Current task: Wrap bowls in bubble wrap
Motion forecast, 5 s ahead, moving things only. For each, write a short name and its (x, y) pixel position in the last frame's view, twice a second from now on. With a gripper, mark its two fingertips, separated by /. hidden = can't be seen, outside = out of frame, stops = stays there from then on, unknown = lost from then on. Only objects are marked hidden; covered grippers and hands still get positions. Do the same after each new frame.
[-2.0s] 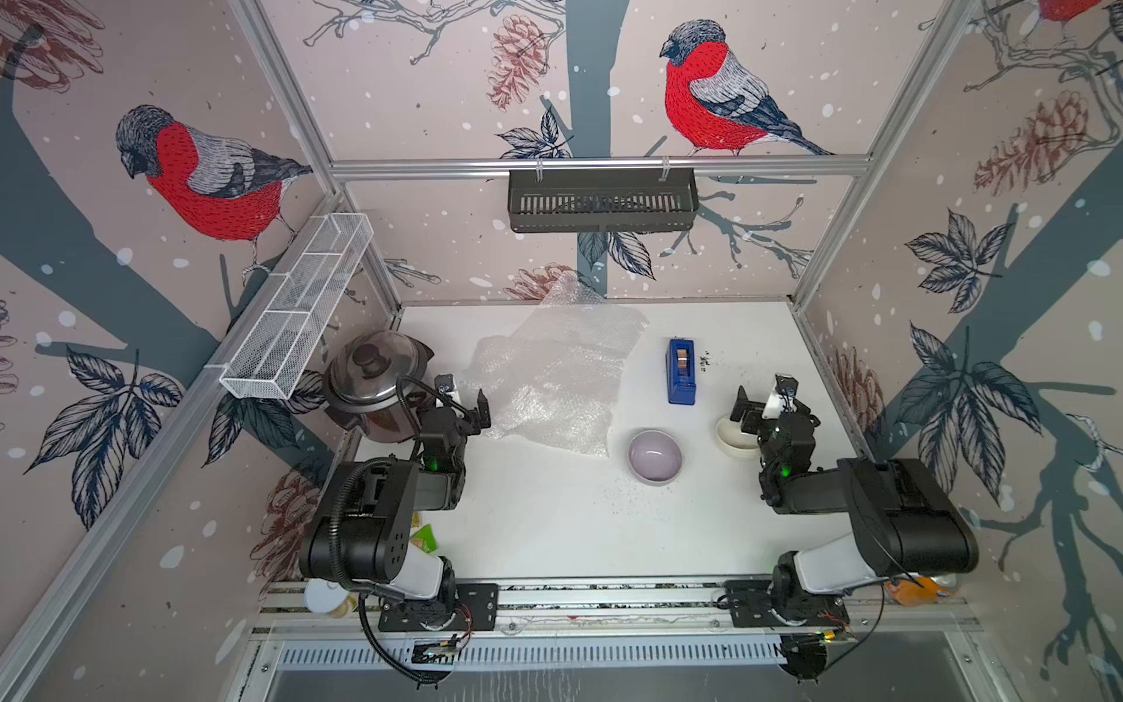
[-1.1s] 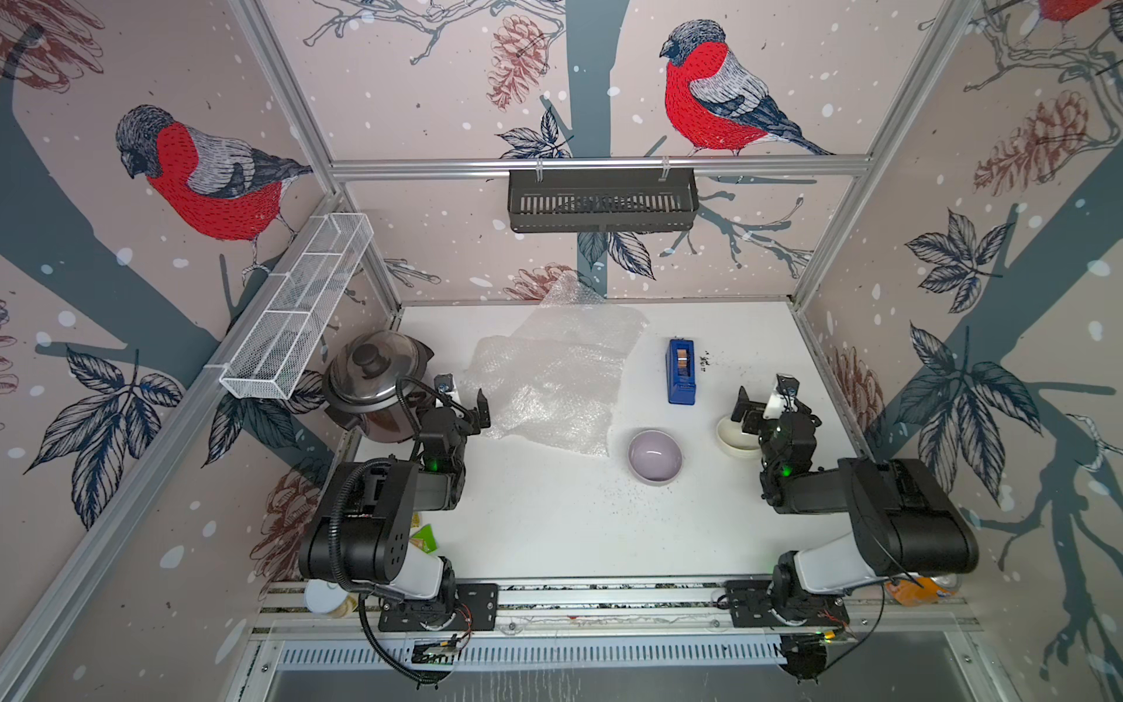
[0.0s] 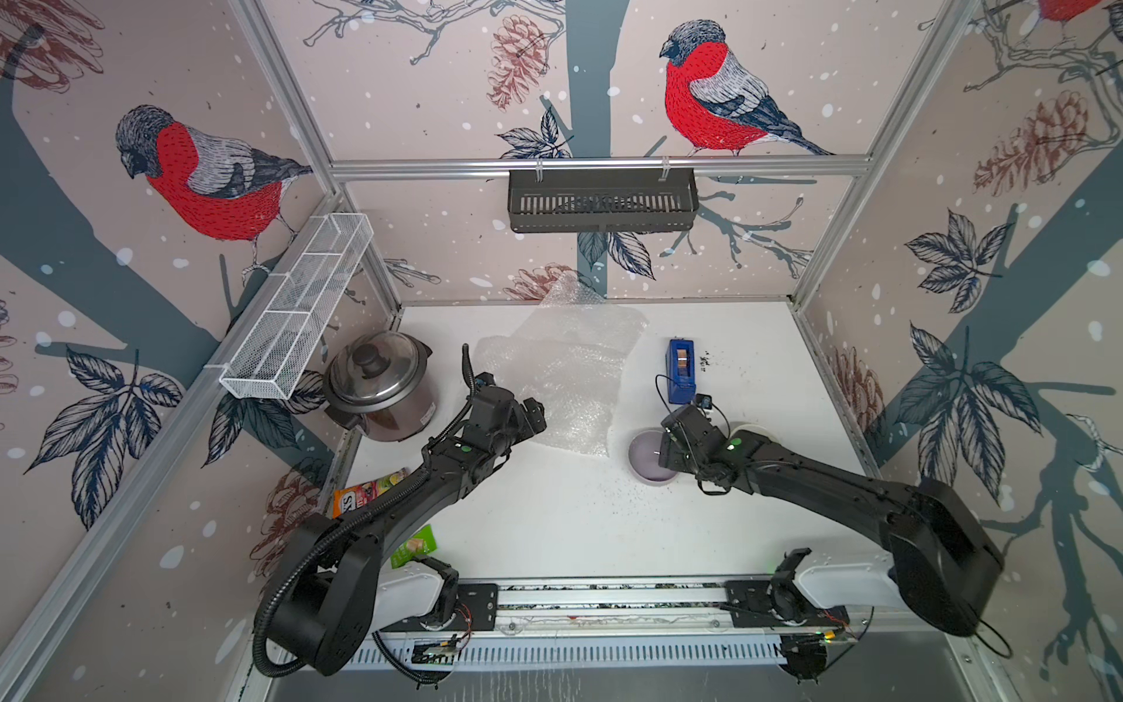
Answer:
purple bowl: (654, 456) (637, 441) (651, 419) (630, 438) (609, 456) (588, 474) (589, 468) (590, 463) stops
clear bubble wrap sheet: (546, 391) (547, 393) (556, 405) (561, 429) (566, 452) (570, 476) (575, 474) stops
robot's left gripper: (510, 422)/(541, 407) (523, 439)/(543, 424) (565, 436)/(566, 435) (551, 489)/(572, 478) (495, 444)/(520, 430) (486, 440)/(514, 424) (491, 446)/(515, 428) (505, 446)/(524, 432) (517, 444)/(536, 432) (544, 447)/(561, 440) (559, 454)/(573, 449)
robot's right gripper: (666, 448)/(702, 455) (659, 442)/(662, 442) (673, 422)/(676, 423) (640, 429)/(643, 429) (597, 445)/(600, 445) (609, 477)/(613, 477) (619, 464)/(622, 464) (612, 459)/(615, 459) (594, 456)/(631, 455) (655, 514)/(695, 518) (663, 528)/(671, 529)

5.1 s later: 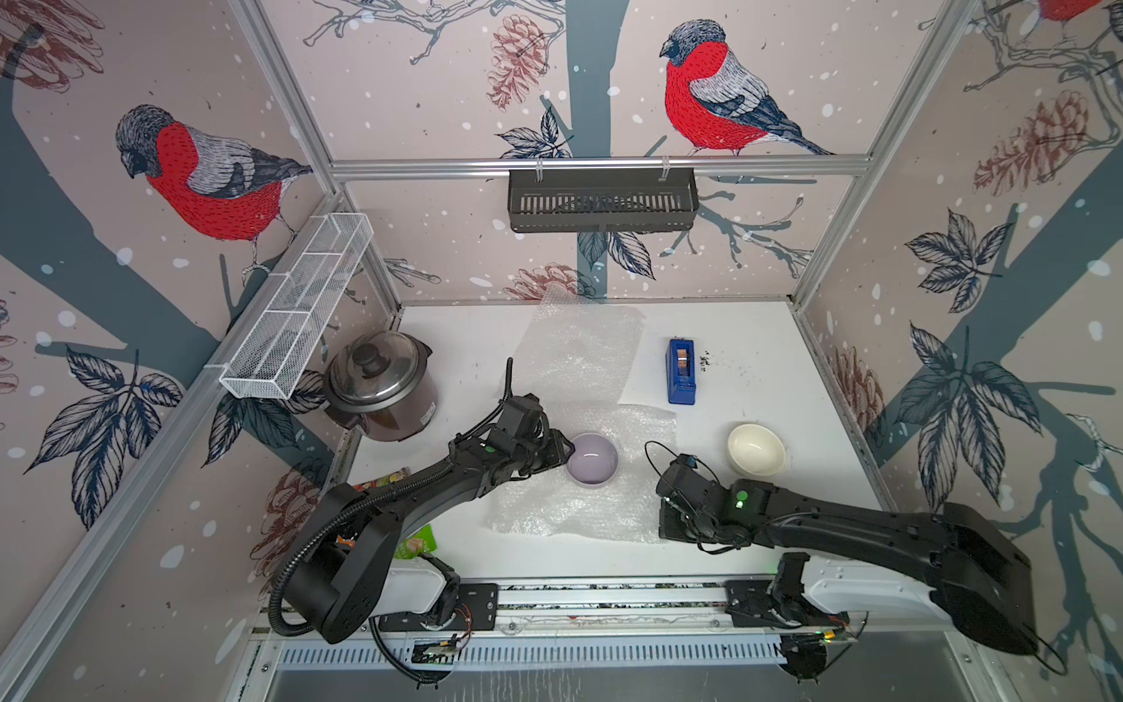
robot's left gripper: (560, 454)/(574, 449) (568, 461)/(581, 457) (555, 465)/(576, 457) (566, 470)/(582, 464) (563, 473)/(578, 467) (563, 469)/(579, 463) (498, 431)/(524, 415) (509, 427)/(520, 419) (550, 413)/(550, 413) (579, 460)/(579, 460) (579, 459)/(579, 459)
robot's right gripper: (663, 524)/(664, 524) (620, 459)/(620, 459) (587, 450)/(588, 450) (583, 454)/(589, 455) (586, 435)/(611, 437) (591, 454)/(599, 454) (584, 465)/(592, 465) (585, 466)/(592, 466) (585, 465)/(592, 466) (585, 460)/(594, 461) (602, 460)/(624, 463)

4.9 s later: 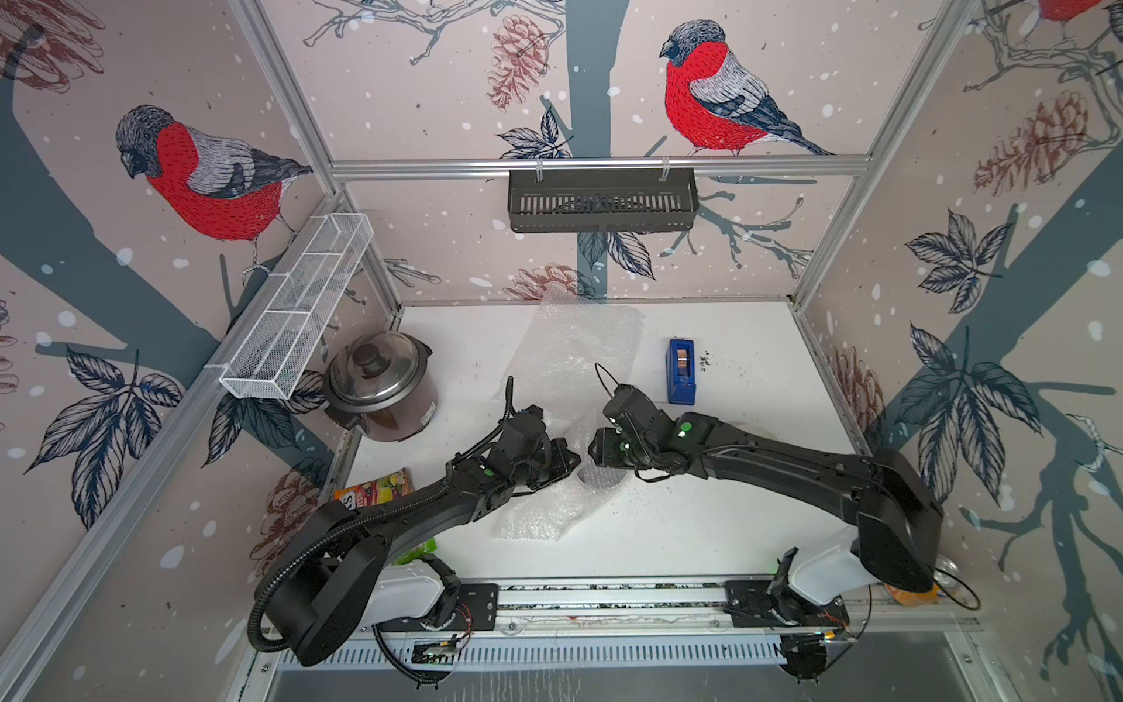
robot's left gripper: (579, 459)/(579, 459) (582, 455)/(582, 455) (612, 468)/(612, 468) (602, 475)/(602, 475) (601, 475)/(605, 474) (555, 439)/(581, 429) (570, 450)/(592, 446) (579, 471)/(589, 470) (576, 469)/(586, 468) (578, 470)/(586, 469) (583, 479)/(586, 478)
robot's right gripper: (590, 451)/(611, 453) (616, 464)/(639, 468) (616, 466)/(622, 467) (605, 453)/(617, 455) (602, 462)/(607, 462) (604, 469)/(608, 469) (603, 465)/(608, 465) (605, 441)/(620, 443) (661, 413)/(692, 426) (652, 412)/(653, 412) (590, 479)/(591, 479)

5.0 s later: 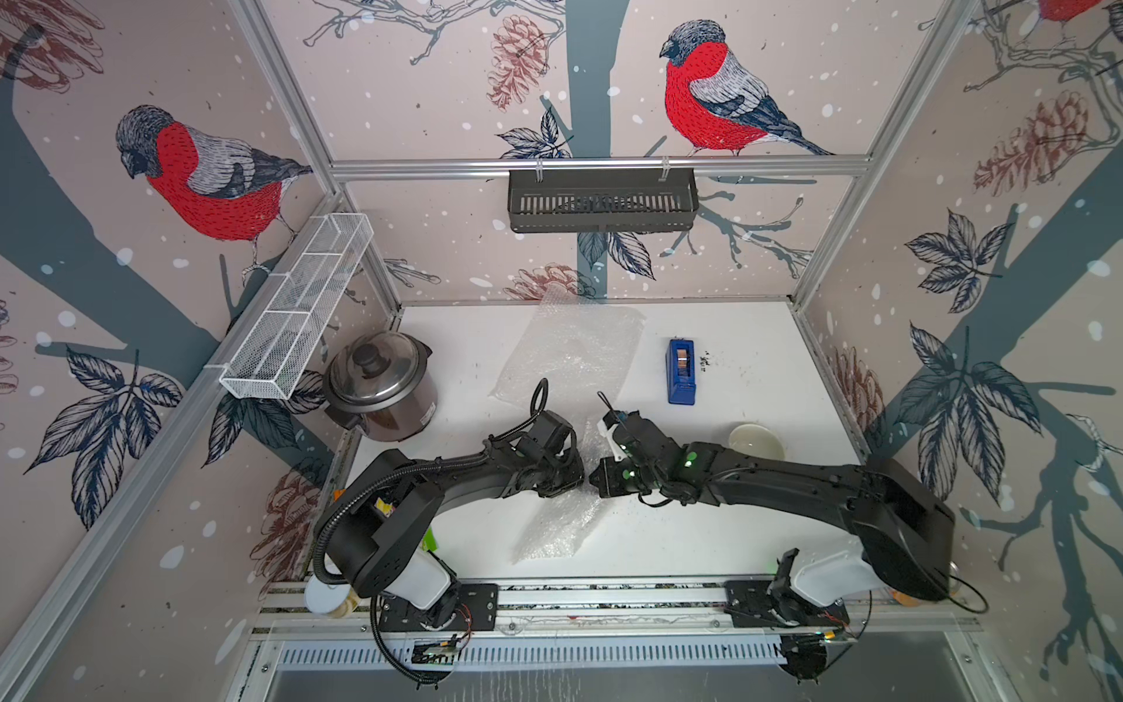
clear bubble wrap sheet: (576, 484) (586, 483) (589, 483) (590, 483) (595, 486) (595, 481) (593, 479) (598, 470) (604, 462) stops
robot's left gripper: (583, 479)/(586, 478) (577, 476)/(581, 474) (570, 452)/(592, 436) (572, 446)/(594, 435) (580, 455)/(589, 451) (570, 458)/(577, 455) (567, 461)/(572, 457) (567, 454)/(571, 452) (578, 461)/(582, 460) (577, 469)/(594, 464) (560, 462)/(591, 449)
robot's right gripper: (590, 479)/(591, 479) (593, 468)/(593, 468) (603, 467)/(603, 467) (600, 467)/(601, 467) (593, 465)/(605, 461) (596, 501)/(635, 491) (595, 560)/(628, 555) (602, 529)/(603, 529) (607, 437)/(608, 437) (593, 457)/(594, 457) (591, 454)/(592, 454)

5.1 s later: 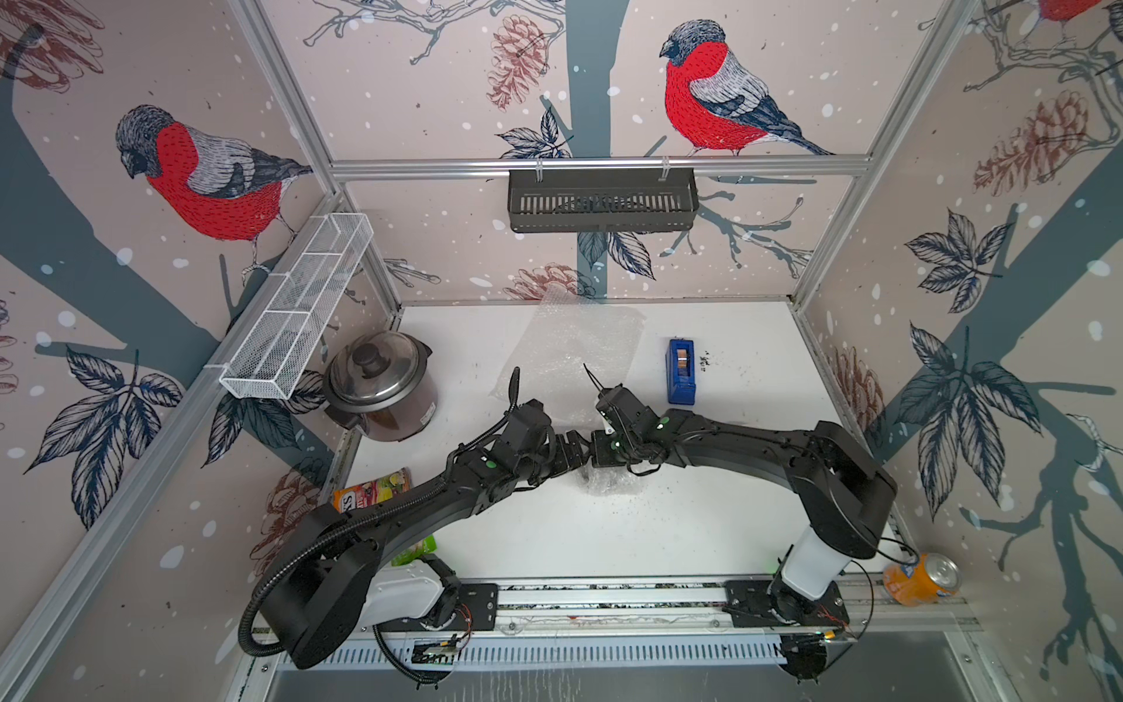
robot's left gripper: (562, 462)/(592, 448) (572, 456)/(595, 445) (579, 459)/(584, 456) (575, 467)/(583, 462) (561, 446)/(587, 434) (545, 433)/(577, 424) (563, 424)/(596, 422) (574, 436)/(591, 436) (578, 450)/(580, 449) stops
robot's right gripper: (591, 454)/(593, 454) (601, 445)/(602, 445) (581, 445)/(606, 445) (590, 452)/(596, 452) (585, 456)/(588, 456) (587, 446)/(590, 445) (590, 446)/(593, 445) (591, 444)/(594, 444) (586, 437)/(604, 435) (713, 370)/(731, 379) (691, 363)/(701, 370)

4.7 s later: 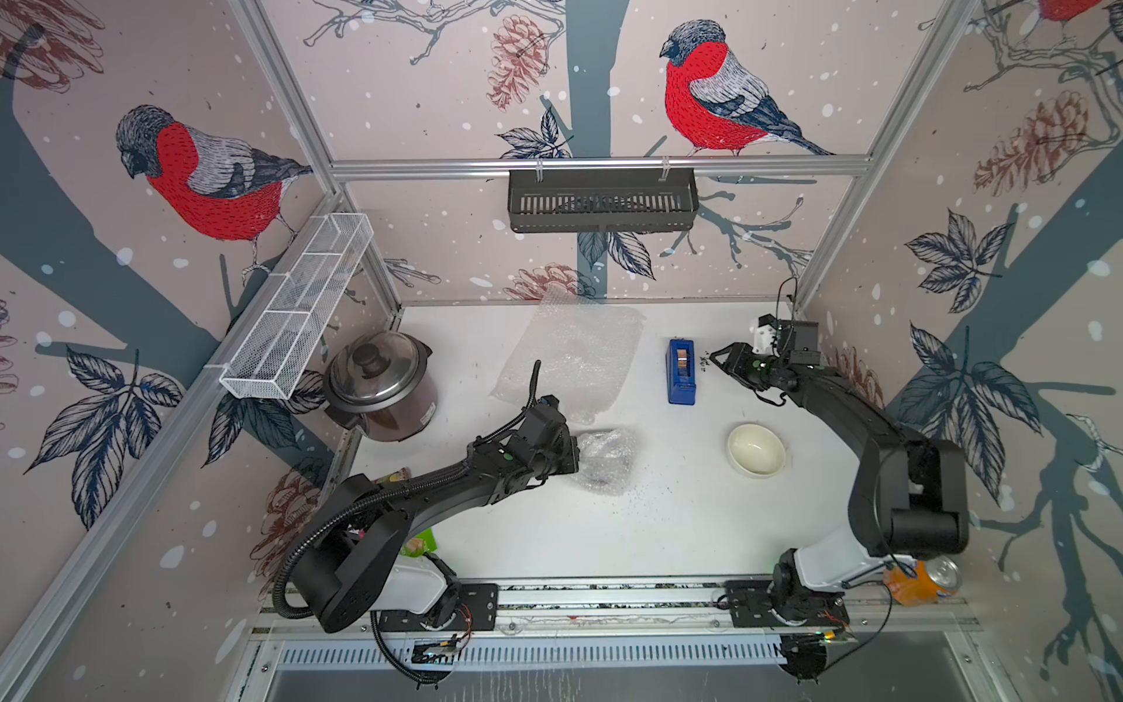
robot's right gripper: (710, 357)/(722, 365) (687, 372)/(696, 379) (682, 373)/(690, 379) (680, 372)/(685, 377) (681, 373)/(683, 375) (681, 365)/(682, 366) (680, 386)/(681, 386) (683, 400)/(683, 400) stops

